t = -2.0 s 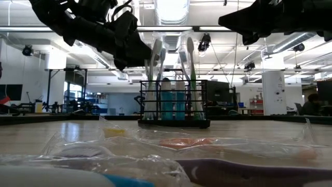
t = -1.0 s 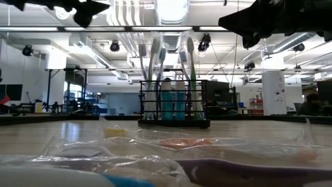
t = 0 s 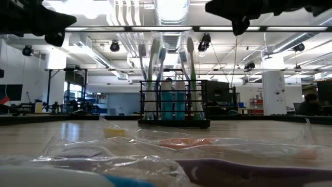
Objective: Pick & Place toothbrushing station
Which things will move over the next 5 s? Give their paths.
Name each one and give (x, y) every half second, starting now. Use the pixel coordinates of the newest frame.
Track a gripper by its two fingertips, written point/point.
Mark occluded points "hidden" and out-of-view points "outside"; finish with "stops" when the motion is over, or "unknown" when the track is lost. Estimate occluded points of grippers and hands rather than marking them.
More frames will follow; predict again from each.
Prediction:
wrapped orange toothbrush: (206, 144) (206, 144) (206, 144) (206, 144) (206, 144) (208, 144) (207, 143) (208, 126) (229, 60) (248, 9) (258, 12)
robot's left gripper: (76, 26)/(76, 25) (79, 37)/(79, 37) (82, 49)/(82, 49) (82, 47)/(82, 47) (82, 45)/(82, 45) (81, 50)/(81, 50) (81, 50)/(81, 50) (81, 49)/(81, 49) (81, 49)/(81, 49) stops
robot's right gripper: (205, 5)/(205, 7) (206, 4)/(206, 5) (225, 3)/(224, 5) (223, 30)/(223, 31) (177, 32)/(177, 33) (171, 102)/(177, 107) (179, 161)/(184, 154) (186, 143)/(186, 143) (193, 6)/(193, 6) outside outside

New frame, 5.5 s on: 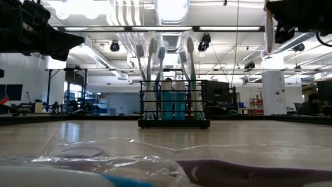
wrapped orange toothbrush: (269, 16) (269, 17) (236, 8) (207, 13) (195, 26) (194, 45) (193, 58) (192, 63) (191, 69) (190, 73) (189, 75)
robot's right gripper: (266, 5)/(266, 5) (268, 7)/(268, 7) outside (192, 1)/(192, 1) (186, 20)/(186, 20) (184, 40)/(184, 40) (186, 55)/(186, 55) (186, 62)/(186, 62) (186, 60)/(186, 62) (187, 42)/(188, 47) (174, 28)/(177, 33)

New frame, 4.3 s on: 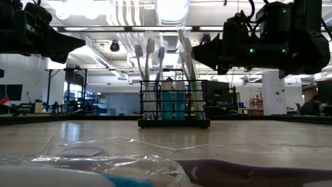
wrapped orange toothbrush: (191, 72) (189, 74) (188, 76) (188, 77) (188, 77) (190, 78) (192, 78) (194, 78) (197, 78) stops
robot's right gripper: (186, 52)/(188, 56) (176, 43)/(179, 47) (174, 23)/(176, 28) (168, 34)/(170, 38) (169, 36)/(169, 36) (178, 32)/(178, 32) (184, 42)/(184, 42) (185, 33)/(185, 33) (194, 42)/(194, 42) (189, 45)/(189, 45) (186, 31)/(191, 37)

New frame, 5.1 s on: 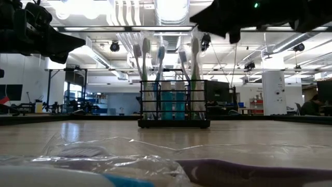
robot's left gripper: (83, 45)/(83, 44) (82, 39)/(81, 38) (76, 24)/(76, 23) (78, 25)/(78, 24) (82, 30)/(82, 30) (82, 30)/(82, 30) (82, 30)/(82, 30) (82, 31)/(82, 31) (83, 32)/(82, 32) (82, 32)/(82, 32) (83, 36)/(83, 35)
robot's right gripper: (189, 22)/(194, 28) (208, 7)/(211, 15) (239, 9)/(237, 11) outside (267, 13)/(267, 13) (271, 24)/(271, 24) (270, 31)/(270, 31) (274, 21)/(274, 21) outside outside outside/(296, 70)

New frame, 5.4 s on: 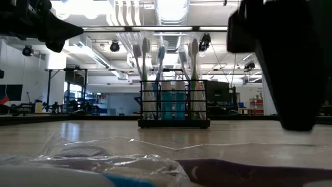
wrapped purple toothbrush: (197, 167) (193, 163) (188, 88) (199, 17) (225, 4) (246, 8) (253, 13) (256, 17) (228, 16) (192, 12) (157, 9)
robot's left gripper: (83, 36)/(83, 36) (83, 37)/(83, 37) (83, 37)/(83, 37) (83, 37)/(83, 37) (83, 35)/(83, 35) (84, 34)/(83, 34) (84, 27)/(84, 27) (84, 26)/(84, 26) (89, 25)/(89, 25) outside outside
robot's right gripper: outside/(314, 128) outside (296, 146)/(293, 145) outside outside (244, 2)/(244, 3) (252, 17)/(251, 18) (254, 25)/(253, 26) (250, 19)/(249, 20) outside outside

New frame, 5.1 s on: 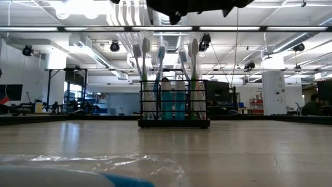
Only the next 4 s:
wrapped purple toothbrush: (150, 8) (143, 7) (140, 6) (137, 6) (133, 17) (140, 39) (148, 61) (151, 77) (149, 80)
robot's left gripper: outside outside outside outside outside (144, 27)/(144, 26) (153, 50)/(153, 49) (159, 72)/(159, 71) (161, 82)/(161, 81)
robot's right gripper: outside/(148, 0) outside outside outside/(150, 4) (188, 2)/(186, 5) (217, 15)/(217, 15) (229, 20)/(229, 21) stops

